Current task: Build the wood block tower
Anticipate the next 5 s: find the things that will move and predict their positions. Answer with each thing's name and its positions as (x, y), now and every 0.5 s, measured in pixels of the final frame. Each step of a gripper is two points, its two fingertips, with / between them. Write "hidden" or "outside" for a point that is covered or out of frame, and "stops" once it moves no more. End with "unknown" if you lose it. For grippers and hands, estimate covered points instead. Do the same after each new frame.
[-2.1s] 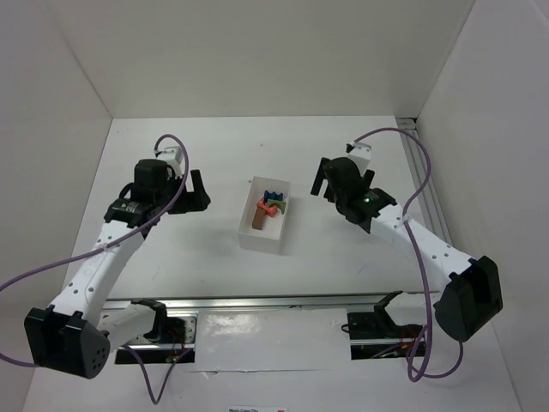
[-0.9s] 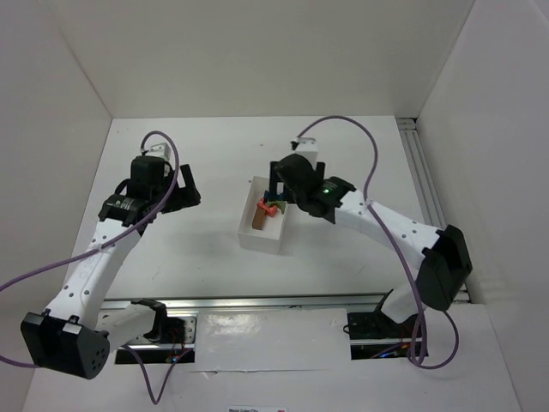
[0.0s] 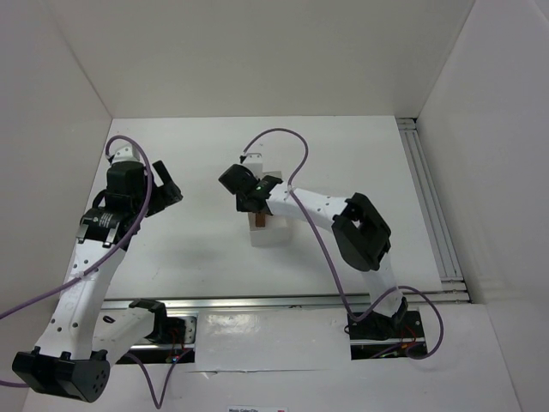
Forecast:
white perforated bin: (268, 209) (266, 208) (265, 198) (263, 201) (262, 203) (261, 202) (262, 198) (267, 187) (267, 184) (257, 180) (252, 161)
brown rectangular block: (260, 216) (258, 213) (269, 203) hidden hidden hidden hidden hidden hidden hidden (341, 203)
red arch block: hidden hidden hidden hidden hidden hidden hidden hidden (287, 219) (280, 225) (278, 227)
green arch block: hidden hidden hidden hidden hidden hidden hidden hidden (324, 217) (339, 231) (348, 239)
blue notched block: hidden hidden hidden hidden hidden hidden hidden hidden (314, 187) (326, 190) (332, 190)
robot's left gripper: (150, 202)/(178, 189) (151, 202)/(179, 189) (153, 198)/(181, 187) (154, 197)/(182, 185) (156, 196)/(183, 184) (158, 195)/(186, 183) stops
robot's right gripper: (248, 203)/(248, 203) (244, 197)/(244, 197) (253, 187)/(253, 187) (259, 178)/(259, 178) (265, 185)/(265, 185) (265, 183)/(265, 183) (268, 175)/(268, 175) (273, 165)/(273, 165) (275, 156)/(275, 156) (266, 165)/(266, 165) (227, 138)/(227, 138)

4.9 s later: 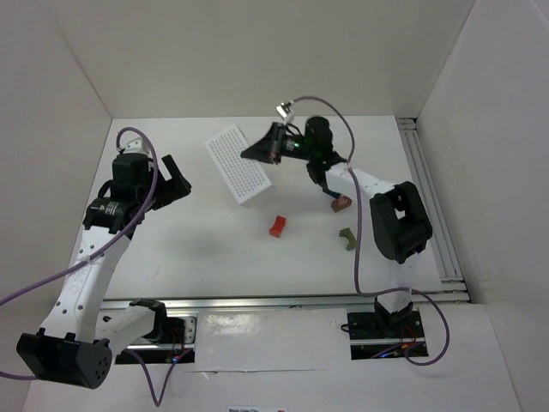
white perforated bin: (239, 164) (285, 152) (292, 140) (280, 157) (335, 137) (358, 139) (362, 140) stops
robot's left gripper: (162, 196)/(189, 184) (154, 202)/(182, 190) (157, 205)/(185, 194) (156, 206)/(183, 195) (153, 207)/(181, 196) (151, 207)/(179, 196) (154, 208)/(182, 197) (161, 207)/(188, 197) (163, 209)/(190, 199) (164, 212)/(190, 202) (168, 212)/(195, 202)
robot's right gripper: (240, 153)/(240, 153) (265, 147)/(265, 147) (272, 140)/(272, 140) (259, 156)/(259, 156) (315, 130)/(315, 130) (334, 130)/(351, 130) (305, 143)/(325, 143) (333, 204)/(358, 211) (331, 201)/(350, 212) (334, 196)/(347, 203) (331, 199)/(340, 203)

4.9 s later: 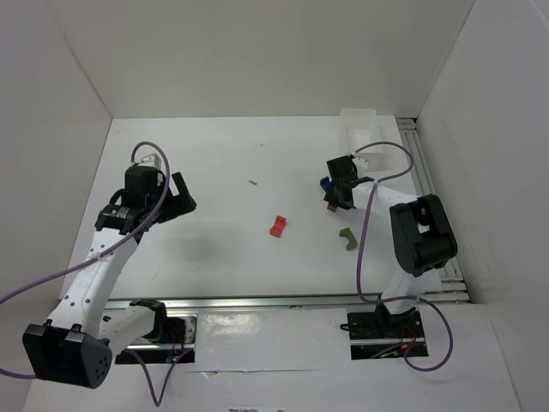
brown rectangular block: (335, 203) (316, 198) (298, 210) (289, 217) (285, 221) (284, 223) (283, 224) (279, 218) (255, 189) (257, 192) (257, 196)
robot's left gripper: (168, 212)/(194, 203) (186, 204)/(210, 196) (236, 207)/(252, 199) (257, 207)/(268, 197) (273, 215)/(282, 205) (276, 217)/(285, 208) (281, 219)/(286, 214) (278, 216)/(283, 213) (248, 182)/(257, 181) (250, 188)/(259, 188) (251, 190)/(261, 190)
robot's right gripper: (331, 199)/(340, 203) (316, 197)/(325, 198) (295, 211)/(303, 209) (288, 219)/(295, 216) (285, 223)/(292, 219) (284, 224)/(291, 220) (283, 225)/(290, 222) (278, 227)/(295, 218) (291, 217)/(315, 209) (313, 209)/(341, 208) (315, 210)/(343, 209)

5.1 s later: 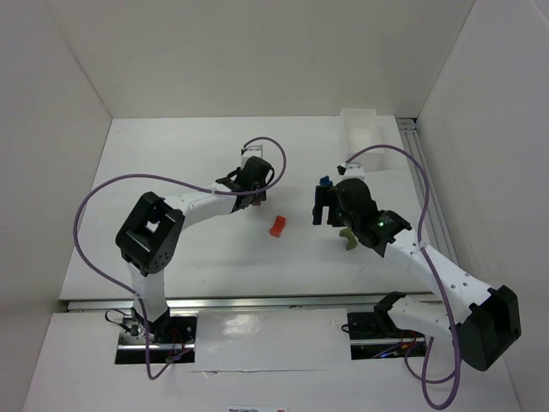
red arch block: (278, 227) (278, 227) (278, 227) (278, 227) (278, 227) (278, 227) (278, 227) (278, 228) (272, 235) (269, 240) (268, 241)
robot's left gripper: (251, 192)/(261, 192) (252, 191)/(261, 191) (245, 198)/(265, 197) (236, 188)/(262, 186) (187, 193)/(213, 185) (184, 203)/(210, 196) (187, 204)/(213, 198) stops
robot's right gripper: (315, 211)/(343, 210) (314, 211)/(342, 211) (314, 212)/(342, 211) (310, 216)/(338, 215) (301, 223)/(328, 220) (279, 229)/(299, 215) (266, 227)/(284, 211) (263, 234)/(279, 219) (256, 249)/(273, 230) stops

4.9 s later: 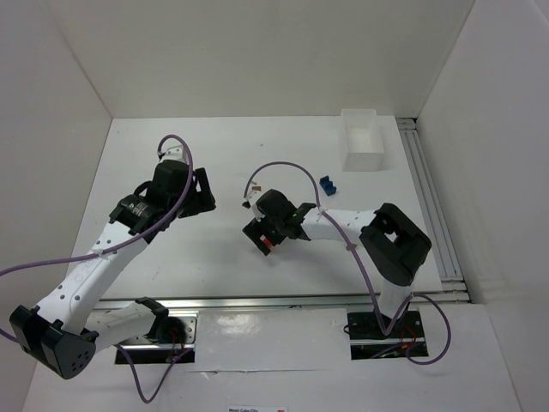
red arch block: (268, 241) (268, 240) (268, 242) (268, 240) hidden (256, 193) (257, 192) stops
robot's left gripper: (188, 204)/(213, 199) (188, 204)/(214, 199) (188, 205)/(214, 199) (188, 205)/(213, 199) (174, 204)/(199, 195) stops
robot's right gripper: (260, 248)/(277, 229) (262, 244)/(275, 229) (263, 247)/(276, 231) (264, 245)/(277, 231) (249, 205)/(268, 200) (248, 194)/(267, 193) (250, 190)/(269, 190) (249, 188)/(268, 188) (248, 188)/(268, 188) (244, 189)/(271, 189) (244, 182)/(272, 181)

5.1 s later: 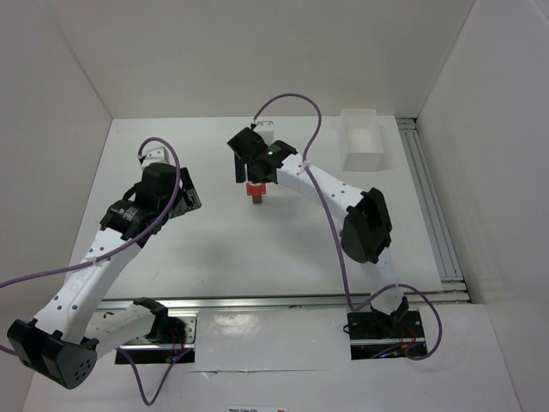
robot's right gripper: (249, 176)/(277, 175) (296, 184)/(296, 184) (271, 198)/(271, 198) (265, 202)/(265, 202) (258, 201)/(258, 201) (256, 199)/(256, 199) (256, 199)/(256, 199) (256, 198)/(256, 198) (256, 198)/(256, 198) (255, 197)/(255, 197) (258, 201)/(258, 201)

